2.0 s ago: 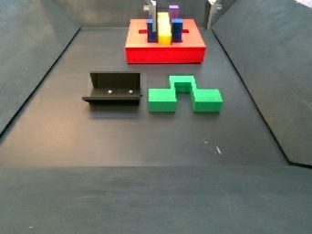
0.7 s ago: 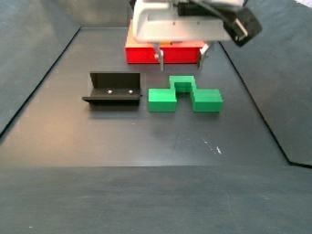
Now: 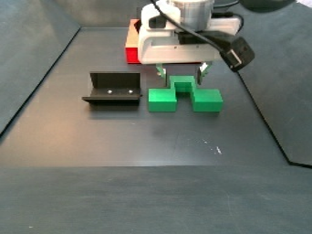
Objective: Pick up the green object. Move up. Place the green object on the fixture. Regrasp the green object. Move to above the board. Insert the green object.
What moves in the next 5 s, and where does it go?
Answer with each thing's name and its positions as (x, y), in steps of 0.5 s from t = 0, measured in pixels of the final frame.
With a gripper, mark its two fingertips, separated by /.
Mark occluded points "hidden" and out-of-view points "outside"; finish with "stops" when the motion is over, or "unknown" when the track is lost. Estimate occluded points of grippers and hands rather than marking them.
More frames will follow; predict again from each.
green arch-shaped block: (185, 95) (186, 94) (184, 91) (187, 93) (189, 85) (185, 76) (168, 72) (145, 69) (122, 66) (112, 69) (106, 74)
gripper: (164, 84)/(196, 83) (172, 85)/(186, 85) (171, 82)/(185, 82) (174, 85)/(188, 84) (173, 83)/(187, 82) (175, 69)/(190, 69) (156, 63)/(172, 64) (136, 57)/(152, 58) (116, 51)/(132, 53) (100, 48)/(116, 50) (96, 56)/(112, 58)

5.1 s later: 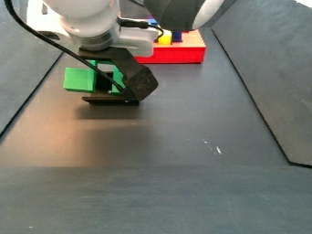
green arch-shaped block: (104, 75) (107, 80) (107, 80) (107, 80) (107, 80) (107, 80) (107, 80) (107, 80) (107, 80) (107, 80) (110, 80)
gripper: (97, 57)/(113, 59) (88, 58)/(123, 62) (85, 49)/(122, 53) (90, 39)/(126, 44) (81, 32)/(116, 38) (77, 34)/(113, 38) (79, 39)/(117, 42) (83, 45)/(121, 47) (87, 56)/(124, 58) (91, 63)/(127, 65) (101, 67)/(123, 68)

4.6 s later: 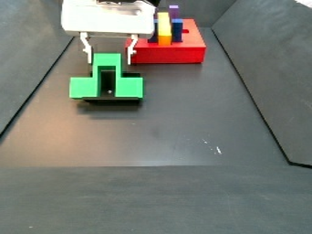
green arch-shaped block: (107, 80) (111, 80) (113, 78) (114, 79) (109, 53) (107, 38) hidden hidden hidden hidden hidden
gripper: (91, 64)/(127, 65) (105, 67)/(120, 68) (107, 66)/(122, 67) (108, 68)/(123, 69) (109, 67)/(125, 68) (95, 0)/(115, 1) outside outside outside outside outside

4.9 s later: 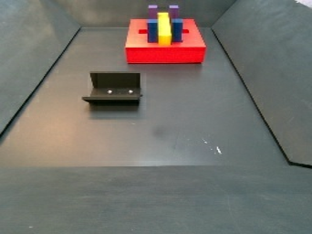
green arch-shaped block: hidden hidden (170, 1) (170, 1) (165, 4) (163, 7) (164, 10) (164, 15) (163, 18) (163, 20) (163, 22)
gripper: outside outside outside outside outside outside outside outside (155, 3)/(167, 2) (157, 7)/(168, 6) (155, 8)/(166, 7)

